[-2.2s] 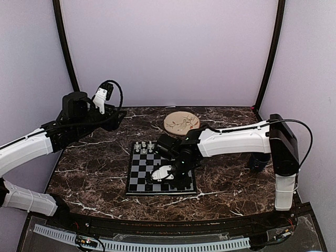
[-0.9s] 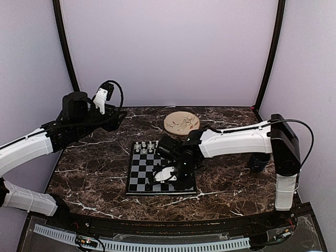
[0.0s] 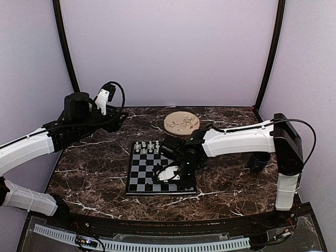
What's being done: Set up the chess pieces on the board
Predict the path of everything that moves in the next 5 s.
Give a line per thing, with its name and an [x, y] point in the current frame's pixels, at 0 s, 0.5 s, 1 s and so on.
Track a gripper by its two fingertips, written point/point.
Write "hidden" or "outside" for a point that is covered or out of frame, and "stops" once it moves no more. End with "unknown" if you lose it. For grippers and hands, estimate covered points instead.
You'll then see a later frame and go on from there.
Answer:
robot's left gripper: [116, 108]/[127, 114] [116, 109]/[128, 114] [117, 113]/[134, 121] [132, 124]/[140, 129] [150, 152]/[158, 158] [155, 177]/[162, 180] [159, 178]/[166, 181] [156, 180]/[165, 184] [156, 179]/[163, 182] [156, 180]/[160, 182] [159, 170]/[162, 173]
robot's right gripper: [180, 186]/[180, 184] [181, 186]/[180, 179] [197, 144]/[199, 137] [222, 144]/[232, 132] [221, 143]/[229, 133] [220, 144]/[227, 134] [220, 144]/[227, 135] [220, 147]/[226, 137] [220, 147]/[226, 138] [219, 147]/[225, 138] [208, 125]/[212, 118]

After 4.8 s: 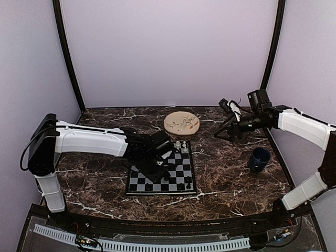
robot's left gripper: [156, 176]/[160, 178] [164, 165]/[167, 168] [172, 155]/[175, 158] [171, 155]/[174, 158] [169, 154]/[174, 158] [153, 143]/[162, 152] [118, 114]/[128, 117] [111, 119]/[120, 120] stops
robot's right gripper: [214, 135]/[219, 128] [188, 126]/[191, 124] [172, 147]/[175, 146] [171, 151]/[172, 150] [171, 151]/[171, 151] [170, 143]/[171, 142] [168, 153]/[168, 151] [157, 179]/[157, 177] [155, 187]/[155, 184] stops

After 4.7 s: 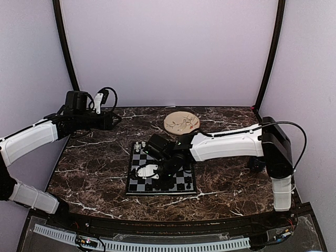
black chess rook: hidden hidden hidden [174, 166] [174, 166] [174, 166] [174, 166] [174, 165] [176, 160] [177, 151] [175, 151]
robot's left gripper: [112, 118]/[121, 119] [112, 118]/[121, 119] [114, 120]/[123, 122] [135, 137]/[142, 140] [153, 157]/[159, 161] [140, 150]/[148, 154] [129, 154]/[137, 157] [129, 153]/[137, 157] [143, 148]/[150, 149] [160, 144]/[164, 141] [172, 151]/[174, 147]
robot's right gripper: [154, 187]/[154, 185] [153, 189]/[153, 180] [157, 180]/[157, 170] [197, 151]/[200, 144] [206, 146]/[210, 139] [180, 155]/[183, 148] [175, 167]/[178, 159] [176, 166]/[177, 164] [180, 160]/[181, 157] [180, 152]/[181, 150] [178, 151]/[179, 149]

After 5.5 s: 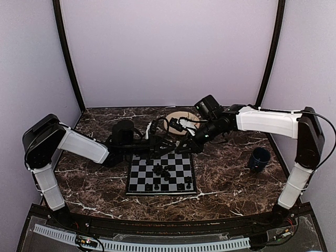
black chess rook: [175, 151] [175, 151] [159, 142] hidden hidden hidden hidden hidden hidden [133, 187] [133, 187]
robot's left gripper: [174, 149]/[175, 146] [175, 150]/[176, 149] [156, 141]/[158, 141] [134, 166]/[136, 167] [130, 183]/[132, 184] [131, 184]/[134, 186] [131, 184]/[135, 186] [130, 184]/[135, 187] [134, 173]/[142, 177] [134, 136]/[142, 139] [122, 121]/[129, 120]
robot's right gripper: [177, 152]/[178, 150] [177, 153]/[179, 149] [197, 155]/[199, 150] [200, 157]/[201, 152] [200, 157]/[201, 152] [200, 157]/[201, 152] [200, 157]/[201, 152] [200, 157]/[201, 152] [199, 152]/[201, 147] [188, 139]/[190, 134] [171, 171]/[171, 165]

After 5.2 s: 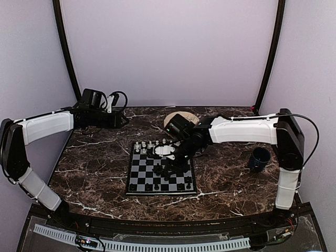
black chess pawn: [166, 178] [166, 178] [159, 182] [154, 184] stops
black chess pawn: [167, 174] [167, 174] [167, 174] [169, 174] [174, 175] [178, 178] stops
robot's left gripper: [122, 122]/[129, 121] [121, 116]/[127, 116] [121, 117]/[127, 116] [121, 116]/[127, 116] [121, 116]/[127, 116] [121, 117]/[128, 117] [121, 117]/[128, 117] [122, 118]/[129, 118] [141, 142]/[146, 146] [144, 170]/[148, 177] [146, 177]/[150, 185]
robot's right gripper: [166, 175]/[167, 170] [166, 175]/[167, 170] [167, 176]/[168, 172] [169, 174]/[169, 173] [174, 177]/[175, 175] [177, 178]/[178, 177] [179, 179]/[179, 178] [179, 178]/[180, 172] [197, 154]/[199, 148] [206, 151]/[208, 146] [205, 151]/[208, 145]

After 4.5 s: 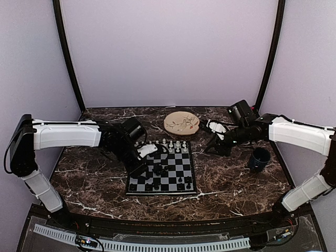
robot's left gripper: [144, 171]/[148, 179] [146, 177]/[150, 185] [149, 180]/[152, 187] [149, 183]/[151, 188] [147, 185]/[149, 190] [150, 177]/[153, 184] [152, 177]/[154, 183] [153, 177]/[156, 184] [151, 177]/[155, 184] [144, 150]/[149, 157] [129, 132]/[137, 138]
robot's right gripper: [206, 151]/[208, 146] [205, 151]/[208, 145] [205, 151]/[208, 145] [205, 152]/[207, 147] [204, 153]/[207, 147] [204, 153]/[207, 147] [204, 153]/[207, 147] [205, 153]/[207, 147] [204, 154]/[207, 148] [195, 152]/[196, 147] [167, 183]/[167, 176]

